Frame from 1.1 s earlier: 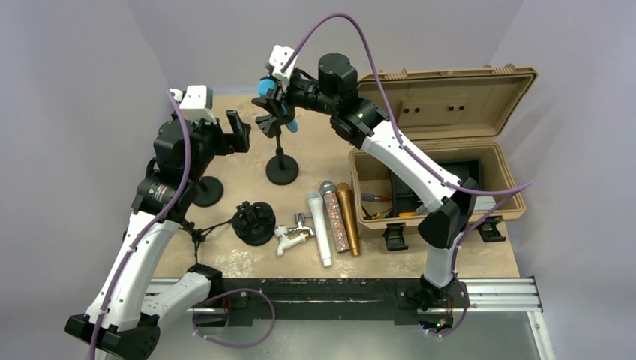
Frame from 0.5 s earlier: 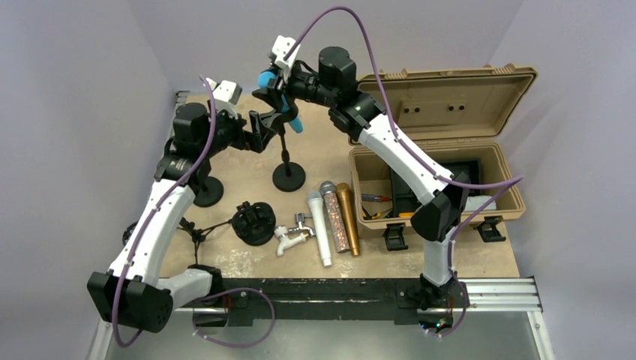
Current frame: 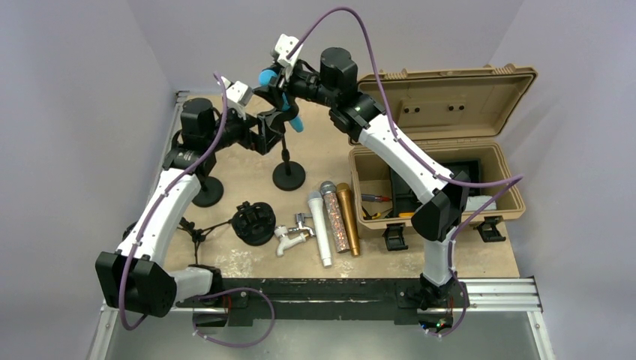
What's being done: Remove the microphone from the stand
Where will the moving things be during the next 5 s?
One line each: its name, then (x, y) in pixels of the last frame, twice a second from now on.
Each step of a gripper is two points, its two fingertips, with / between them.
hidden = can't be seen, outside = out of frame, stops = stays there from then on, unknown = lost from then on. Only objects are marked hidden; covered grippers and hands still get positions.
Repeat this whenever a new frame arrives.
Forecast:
blue microphone: (282, 101) (282, 101) (283, 95) (295, 79) (327, 46) (326, 89) (316, 165) (321, 194) (323, 210) (324, 213) (325, 216)
robot's left gripper: (260, 121)/(282, 135) (266, 116)/(285, 129) (271, 119)/(277, 123) (269, 116)/(278, 122) (267, 115)/(277, 121) (256, 117)/(269, 122) (241, 121)/(263, 125) (235, 118)/(258, 122) (235, 120)/(258, 124) (237, 121)/(260, 126) (235, 124)/(259, 129)
robot's right gripper: (255, 88)/(263, 72) (255, 88)/(263, 72) (256, 83)/(265, 67) (273, 61)/(287, 49) (334, 6)/(356, 1) (314, 68)/(332, 60) (302, 138)/(315, 129) (303, 177)/(314, 168) (305, 180)/(316, 172) (305, 183)/(317, 176) (307, 185)/(325, 174)

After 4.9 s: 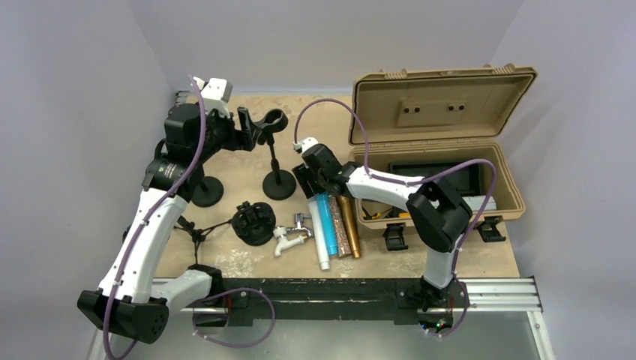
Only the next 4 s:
robot's left gripper: (236, 123)/(260, 128) (234, 121)/(262, 125) (253, 110)/(270, 108) (260, 118)/(270, 117) (265, 141)/(274, 139) (250, 131)/(269, 129) (223, 108)/(249, 119) (209, 135)/(238, 161) (207, 136)/(237, 163)
robot's right gripper: (307, 187)/(324, 177) (303, 167)/(328, 153) (300, 167)/(324, 149) (302, 166)/(326, 148) (301, 167)/(325, 148) (304, 167)/(327, 148) (335, 145)/(364, 128) (435, 123)/(466, 114) (481, 123)/(514, 118)

